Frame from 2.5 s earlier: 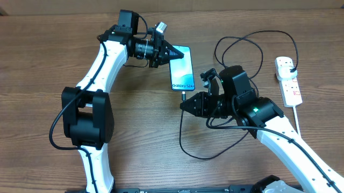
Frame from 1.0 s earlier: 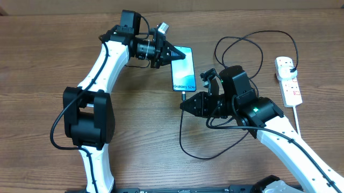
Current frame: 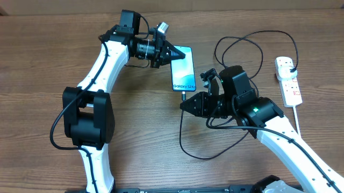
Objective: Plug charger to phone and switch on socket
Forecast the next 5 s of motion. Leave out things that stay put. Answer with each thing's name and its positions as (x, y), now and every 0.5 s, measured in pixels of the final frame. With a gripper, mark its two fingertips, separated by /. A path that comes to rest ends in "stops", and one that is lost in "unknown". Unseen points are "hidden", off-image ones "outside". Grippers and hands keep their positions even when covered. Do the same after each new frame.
blue-screen Galaxy phone: (183, 69) (183, 69) (183, 68) (183, 68) (180, 66) (177, 64) (178, 65) (179, 65) stops
robot's left gripper: (184, 56)/(184, 56) (184, 56)/(184, 56) (184, 56)/(184, 55) (184, 55)/(185, 55) (180, 53)/(180, 52) (178, 52)/(178, 52) (179, 53)/(179, 52) (179, 53)/(180, 52) stops

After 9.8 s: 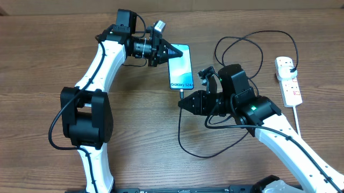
blue-screen Galaxy phone: (181, 66) (180, 68) (180, 68) (180, 67) (180, 67) (180, 67) (180, 66) (179, 66) (179, 67) (176, 73) (172, 84)
black charger cable plug: (182, 94) (181, 95) (181, 95) (181, 95) (181, 95) (182, 94) (181, 93) (180, 93) (181, 94) (179, 99) (174, 108)
robot's left gripper: (182, 54)/(182, 54) (181, 56)/(181, 55) (181, 56)/(181, 55) (182, 55)/(182, 55) (182, 55)/(182, 54) (182, 54)/(182, 54) (182, 54)/(182, 54) (181, 53)/(181, 53) (181, 53)/(181, 53) (177, 61)/(178, 60) (171, 73)/(171, 73)
robot's right gripper: (181, 104)/(181, 104) (181, 105)/(181, 105) (180, 104)/(180, 104) (182, 104)/(182, 104) (183, 104)/(183, 104) (182, 103)/(182, 103) (180, 101)/(180, 101) (179, 100)/(179, 100) (181, 97)/(182, 98) (186, 93)/(191, 95) (186, 92)/(192, 94)

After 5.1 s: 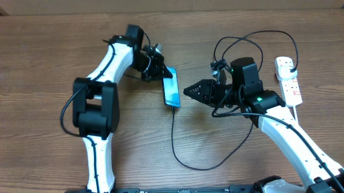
blue-screen Galaxy phone: (171, 87) (172, 96) (174, 97) (177, 96) stops
black charger cable plug: (173, 110) (173, 118) (174, 119) (177, 119) stops
robot's left gripper: (172, 77)/(172, 77) (171, 88)/(175, 85) (171, 90)/(178, 84) (169, 78)/(176, 74) (163, 62)/(171, 59) (156, 41)/(165, 39) (126, 30)/(155, 29) (122, 29)/(152, 28) stops
robot's right gripper: (186, 92)/(192, 95) (186, 92)/(193, 95) (188, 95)/(195, 97) (191, 98)/(199, 101) (207, 95)/(215, 99) (259, 68)/(264, 71) (311, 75)/(312, 77) (312, 82)/(312, 83) (310, 81)/(310, 82) (299, 85)/(300, 85) (293, 84)/(293, 84)

